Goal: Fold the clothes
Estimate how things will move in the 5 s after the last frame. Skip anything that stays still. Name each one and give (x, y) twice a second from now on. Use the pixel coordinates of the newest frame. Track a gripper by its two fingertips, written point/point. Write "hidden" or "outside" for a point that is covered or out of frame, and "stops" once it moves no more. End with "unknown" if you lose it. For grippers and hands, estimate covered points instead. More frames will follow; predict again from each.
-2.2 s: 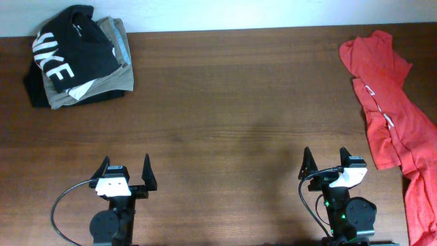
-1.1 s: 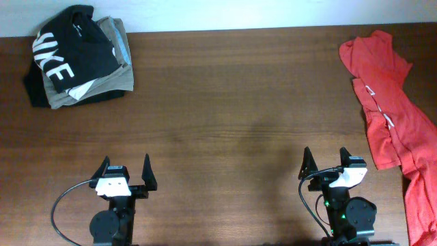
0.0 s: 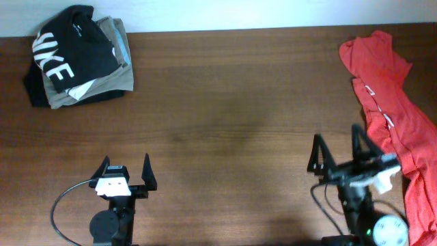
red T-shirt: (399, 126) (399, 126) (399, 126) (399, 126) (399, 126) (355, 134) (279, 137) (247, 135) stops
robot's left gripper: (109, 157)/(146, 155) (109, 157)/(146, 155) (109, 157)/(146, 155) (109, 157)/(146, 155) (109, 157)/(146, 155) (109, 157)/(146, 155) (109, 157)/(146, 155) (109, 157)/(146, 155) (113, 155)/(150, 155) (139, 130)/(174, 148) (149, 151)/(180, 151)
robot's right gripper: (318, 133)/(353, 124) (347, 30)/(385, 38) (391, 108)/(418, 132) (362, 134)/(389, 154) (366, 147)/(373, 151) (355, 113)/(355, 114) (190, 118)/(191, 118) (261, 74)/(277, 85) (302, 87)/(327, 104) stops

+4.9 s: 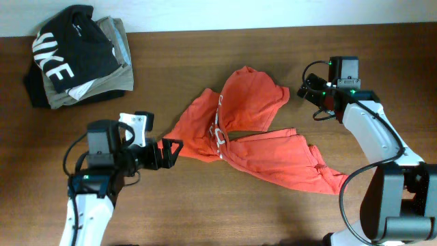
red T-shirt: (247, 135) (247, 135) (247, 135) (222, 138) (184, 142) (184, 142) (212, 129) (228, 124) (224, 130) stops
robot's left gripper: (153, 142)/(181, 144) (133, 162)/(164, 159) (153, 148)/(160, 148) (143, 103)/(143, 103) (123, 110)/(123, 110) (119, 112)/(119, 112) (107, 97)/(107, 97) (134, 108)/(134, 108) stops
robot's right gripper: (305, 87)/(330, 104) (305, 87)/(330, 104) (303, 87)/(329, 104) (288, 88)/(310, 103) (240, 121)/(262, 126) (232, 157)/(239, 158) (330, 68)/(330, 68) (311, 99)/(340, 115) (320, 144)/(342, 156) (307, 151)/(329, 161) (307, 153)/(320, 159)

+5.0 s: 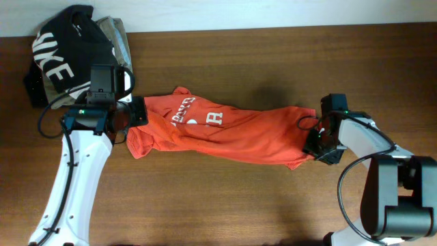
red T-shirt: (224, 130) (222, 137) (213, 162) (212, 160) (220, 133) (229, 106) (229, 106) (227, 107) (226, 108) (221, 132) (217, 159)
robot's left gripper: (134, 111)/(134, 111) (121, 104)/(121, 104) (45, 180)/(45, 180) (132, 48)/(157, 42) (126, 93)/(161, 85) (148, 174)/(179, 166) (158, 186)/(176, 179) (161, 181)/(161, 181) (157, 182)/(157, 182) (141, 122)/(141, 122) (94, 84)/(94, 84)
robot's right gripper: (307, 153)/(320, 159) (332, 131)/(332, 131) (404, 136)/(404, 136) (313, 60)/(340, 78) (334, 89)/(364, 107) (336, 98)/(363, 113) (332, 105)/(359, 120) (335, 111)/(364, 125) (346, 126)/(363, 140) (381, 106)/(381, 106) outside

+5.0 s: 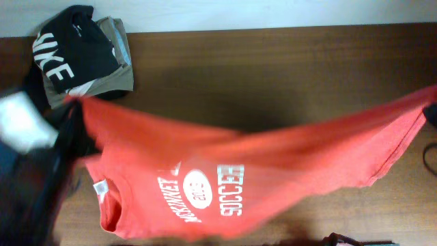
red T-shirt: (215, 169) (247, 17) (248, 70) (241, 116) (234, 123) (232, 116) (231, 113) (231, 113) (229, 117) (227, 124) (227, 124)
robot's left gripper: (88, 99)/(88, 99) outside (154, 123)/(154, 123) (145, 170)/(145, 170) (142, 190)/(142, 190) (134, 139)/(134, 139) (130, 127)/(134, 125) (140, 132)/(140, 132) (138, 152)/(138, 152) (123, 164)/(123, 164) (131, 80)/(162, 70)
robot's right gripper: outside outside (353, 120)/(353, 120) (356, 143)/(356, 143) (369, 157)/(369, 157) (355, 124)/(355, 124) (337, 110)/(348, 119) (336, 106)/(336, 106) (328, 135)/(329, 135) (352, 153)/(353, 154) (327, 55)/(354, 72)

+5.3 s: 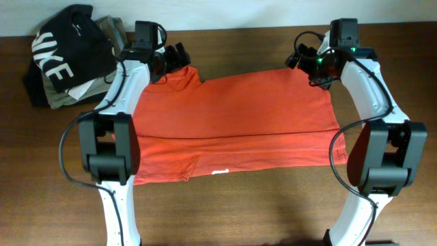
red T-shirt: (227, 124) (227, 124) (227, 124) (227, 124) (227, 124) (227, 125) (227, 132) (227, 139) (227, 145) stops
robot's left gripper: (164, 68)/(188, 55) (157, 81)/(175, 60) (158, 69)/(162, 63) (161, 67)/(162, 66) (164, 67)/(164, 67) (168, 75)/(168, 75) (148, 100)/(148, 100) (134, 121)/(134, 121) (138, 155)/(138, 155) (129, 167)/(143, 164) (163, 138)/(163, 138)
robot's right gripper: (287, 62)/(309, 77) (288, 69)/(311, 85) (291, 67)/(315, 82) (309, 54)/(336, 61) (307, 68)/(319, 71) (321, 68)/(321, 68) (337, 80)/(337, 80) (337, 100)/(338, 100) (344, 113)/(344, 113) (332, 122)/(357, 130) (313, 122)/(313, 122)

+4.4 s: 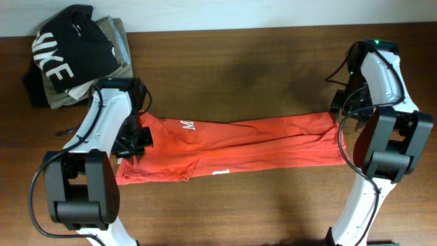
red T-shirt: (227, 147) (227, 147) (227, 148) (227, 147) (227, 147) (236, 145) (239, 143) (226, 145) (218, 145) stops
robot's left gripper: (134, 162)/(137, 162) (157, 134)/(157, 134) (161, 149)/(161, 149) (126, 142)/(126, 142) (101, 132)/(129, 115) (101, 131)/(130, 115) (104, 130)/(133, 114) stops
robot's right gripper: (335, 123)/(355, 130) (317, 118)/(320, 119) (318, 139)/(318, 139) (336, 140)/(342, 143) (327, 128)/(350, 144) (325, 147)/(325, 147) (293, 123)/(294, 123) (252, 133)/(257, 134) (258, 111)/(281, 115) (225, 155)/(235, 155) (236, 163)/(239, 163)

